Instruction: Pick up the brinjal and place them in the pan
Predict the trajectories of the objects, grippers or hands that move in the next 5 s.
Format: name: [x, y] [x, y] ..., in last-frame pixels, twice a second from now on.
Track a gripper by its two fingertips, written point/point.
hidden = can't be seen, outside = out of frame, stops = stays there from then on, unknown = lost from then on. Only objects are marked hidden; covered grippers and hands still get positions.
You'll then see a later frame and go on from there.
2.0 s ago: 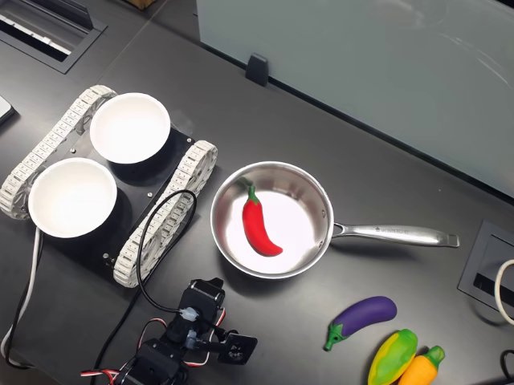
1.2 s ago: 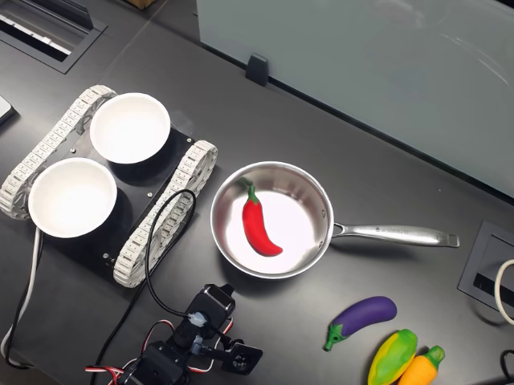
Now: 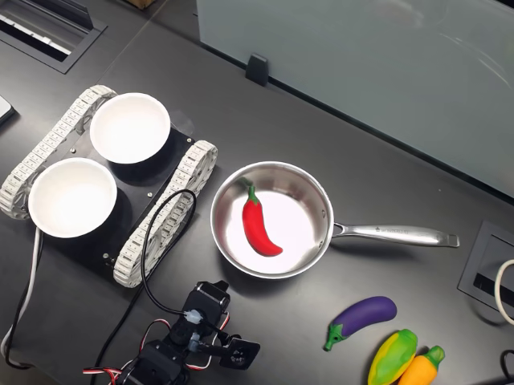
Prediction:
robot's right gripper: [224, 284]/[224, 285] [224, 284]/[223, 286] [222, 288]/[221, 289] [225, 284]/[224, 285] [232, 283]/[232, 284] [260, 291]/[259, 292] [289, 303]/[288, 304] [321, 320]/[316, 322] [358, 319]/[319, 333] [359, 320]/[311, 339] [372, 323]/[323, 344]

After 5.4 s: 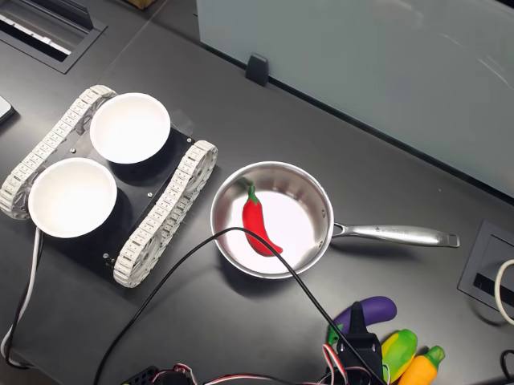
purple toy eggplant: [361, 318] [361, 318] [361, 318] [361, 318] [361, 317] [362, 318] [363, 320] [364, 321] [363, 320] [370, 311] [379, 299]
robot's right gripper: [376, 323]/[328, 346] [377, 322]/[328, 348] [372, 313]/[327, 339] [375, 309]/[333, 336] [367, 312]/[333, 335] [363, 309]/[336, 331] [350, 320]/[338, 331] [347, 322]/[339, 328] [350, 318]/[342, 323] [362, 302]/[353, 308] [379, 289]/[369, 294]

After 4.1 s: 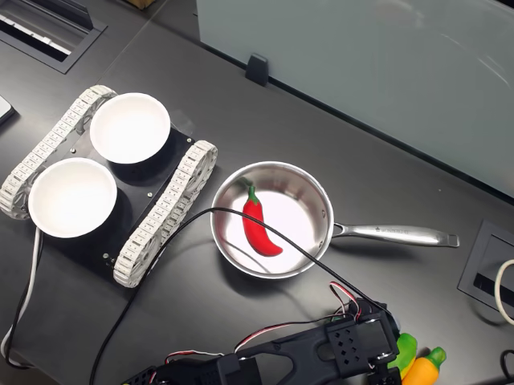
purple toy eggplant: [363, 320] [372, 308] [381, 297] [373, 270] [365, 243] [343, 227] [318, 215] [292, 202] [285, 207] [285, 211] [288, 214]
robot's right gripper: [349, 317]/[341, 322] [365, 299]/[356, 304] [381, 286]/[371, 291] [401, 273]/[391, 277] [380, 232]/[371, 237] [356, 207]/[348, 213] [325, 194]/[318, 201] [296, 190]/[290, 197] [288, 198]/[282, 205] [289, 197]/[279, 210] [301, 186]/[276, 218]

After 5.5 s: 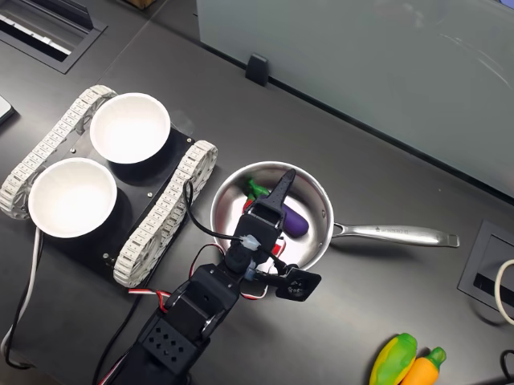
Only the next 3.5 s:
robot's right gripper: [306, 166]/[270, 215] [300, 166]/[269, 211] [269, 183]/[261, 198] [238, 211]/[238, 212] [205, 231]/[204, 232] [192, 252]/[192, 253] [203, 263]/[202, 263] [214, 273]/[214, 274]

